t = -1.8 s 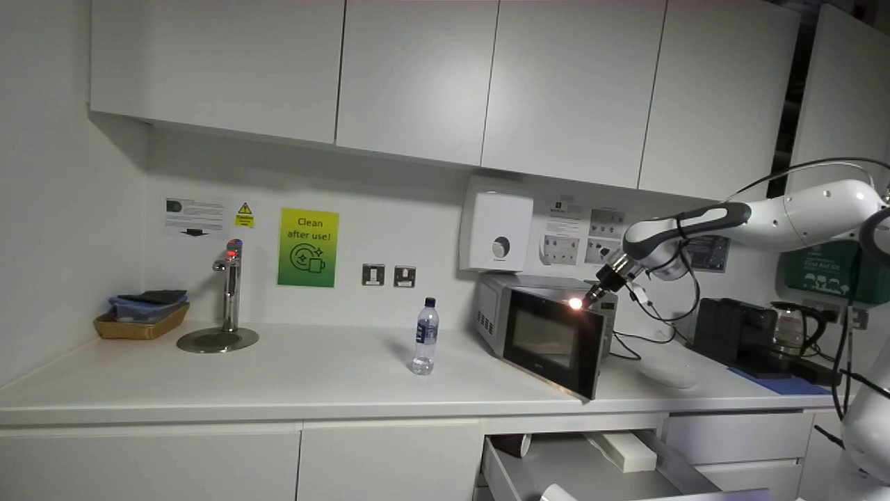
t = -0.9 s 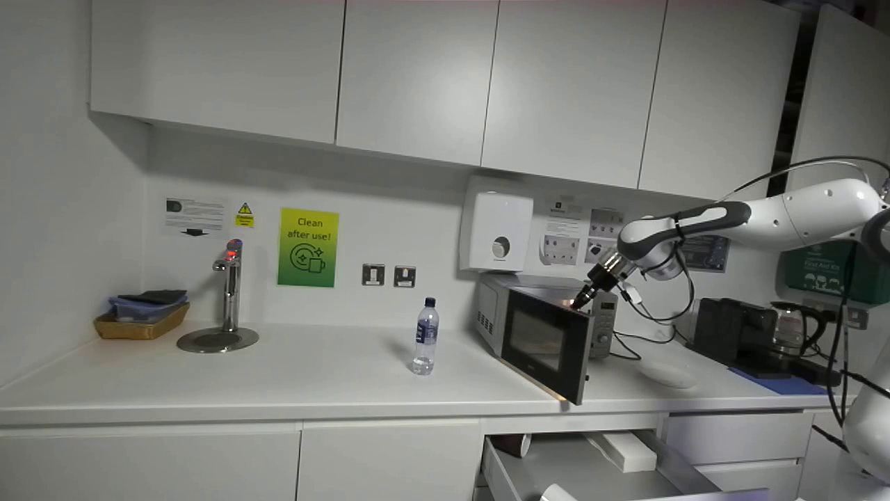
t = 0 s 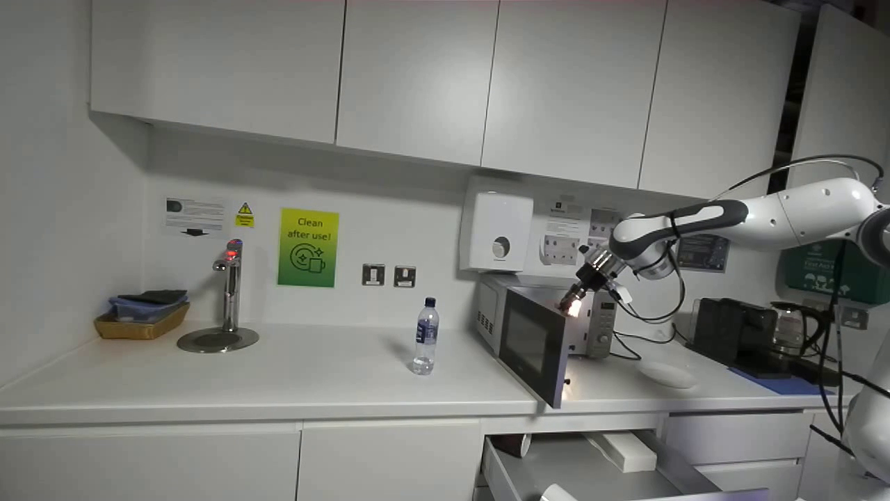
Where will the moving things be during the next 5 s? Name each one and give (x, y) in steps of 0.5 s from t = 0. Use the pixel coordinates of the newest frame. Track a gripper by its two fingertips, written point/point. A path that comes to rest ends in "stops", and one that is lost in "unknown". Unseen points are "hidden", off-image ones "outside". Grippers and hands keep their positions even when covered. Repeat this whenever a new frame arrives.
gripper: (553, 316)/(553, 317) (543, 315)/(543, 315) (534, 315)/(534, 315) (532, 316)/(532, 316) (534, 318)/(534, 318) (542, 314)/(542, 314) (556, 308)/(556, 308) (580, 307)/(580, 307) (604, 307)/(604, 307) (626, 306)/(626, 306) (654, 305)/(654, 305)

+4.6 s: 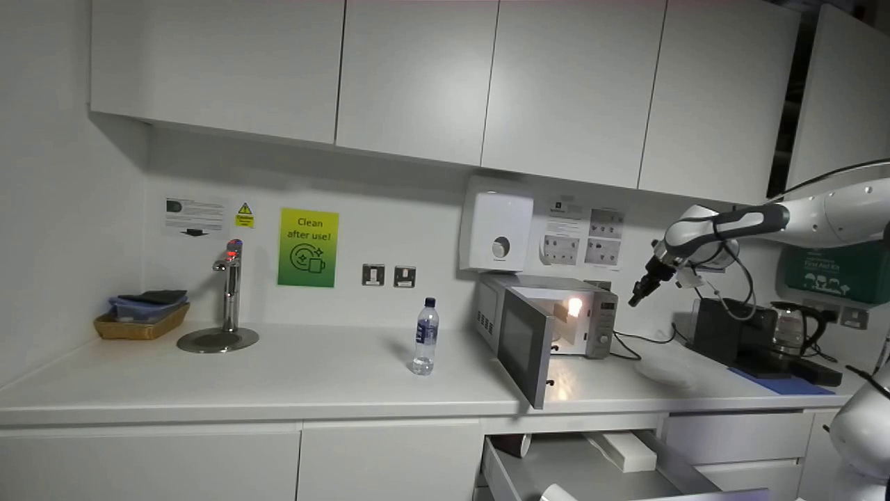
gripper: (631, 305)/(631, 305) (660, 306)/(660, 306) (683, 317)/(683, 317) (691, 323)/(691, 323) (691, 324)/(691, 324) (691, 326)/(691, 326) (709, 330)/(709, 330) (725, 333)/(725, 333) (731, 341)/(730, 341) (734, 347)/(734, 347) (740, 351)/(740, 350)

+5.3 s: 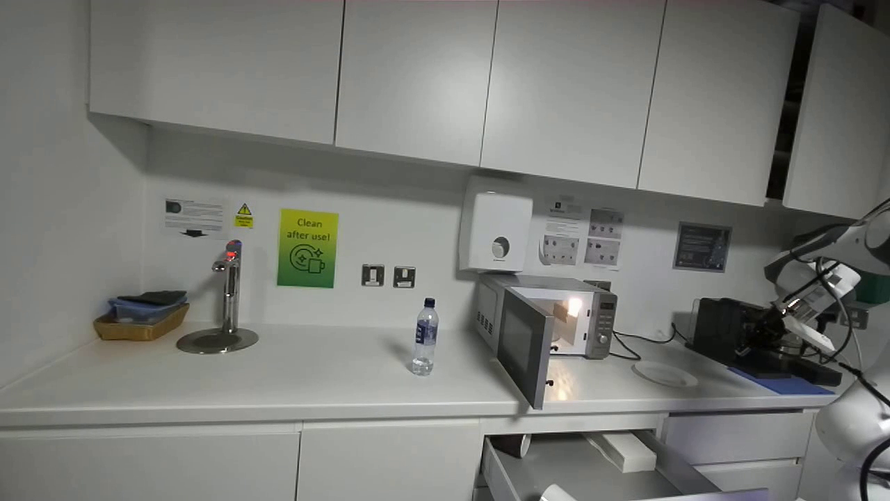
gripper: (739, 355)/(739, 354) (730, 360)/(729, 360) (724, 366)/(723, 366) (720, 368)/(720, 368) (721, 367)/(721, 367) (721, 367)/(720, 367) (720, 367)/(720, 367) (723, 370)/(723, 370) (725, 377)/(725, 377) (721, 382)/(720, 382) (716, 383)/(716, 383)

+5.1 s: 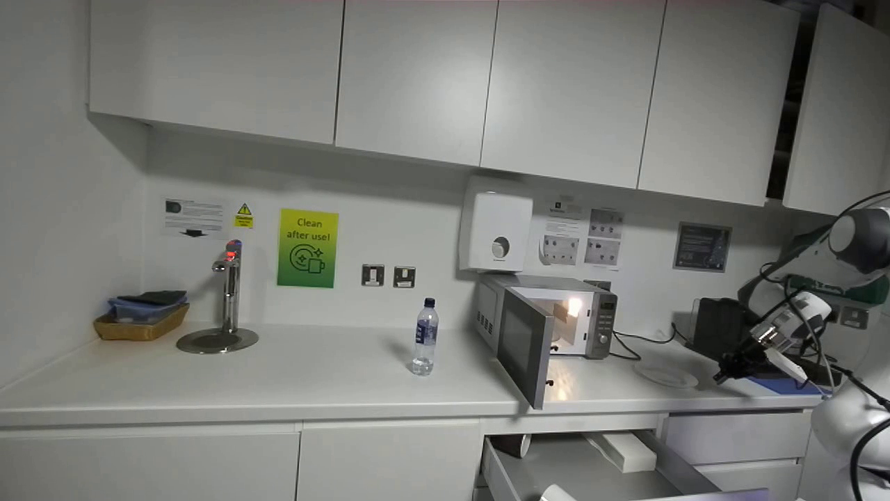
gripper: (716, 383)/(715, 383) (714, 382)/(713, 382) (717, 375)/(717, 375) (726, 379)/(726, 379) (723, 382)/(723, 381) (724, 384)/(713, 376) (726, 386)/(705, 369) (720, 382)/(700, 362) stops

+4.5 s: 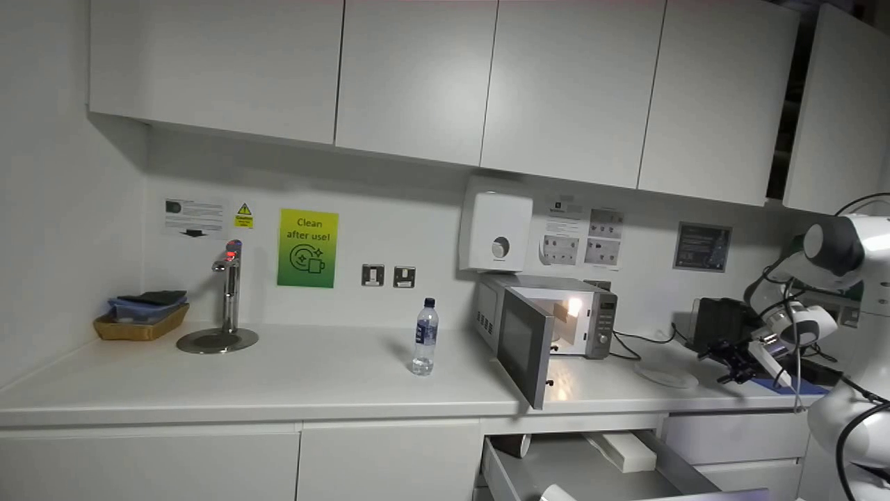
white plate: (666, 374) (666, 374) (666, 374) (666, 374) (666, 374) (666, 374) (662, 372) (657, 370) (655, 369) (652, 363) (641, 362)
gripper: (718, 382)/(698, 361) (713, 382)/(695, 360) (709, 386)/(691, 364) (704, 388)/(687, 366) (699, 387)/(683, 366) (692, 385)/(678, 366) (684, 382)/(679, 376) (681, 378)/(680, 377) (681, 377)/(680, 376) (679, 372)/(678, 371) (670, 369)/(669, 368)

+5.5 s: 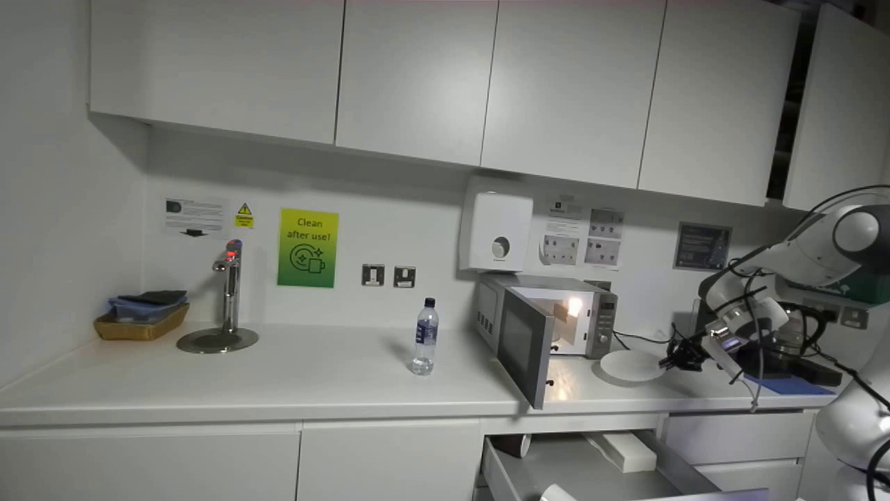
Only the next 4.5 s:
white plate: (633, 366) (632, 355) (631, 348) (629, 348) (623, 348) (617, 348) (604, 344) (590, 340) (580, 338) (574, 337)
gripper: (661, 368)/(660, 368) (657, 352)/(657, 351) (659, 352)/(659, 351) (659, 352)/(659, 351) (659, 353)/(658, 352) (652, 356)/(651, 355) (631, 351)/(631, 350) (616, 348)/(616, 347) (606, 347)/(605, 346) (600, 346)/(599, 345)

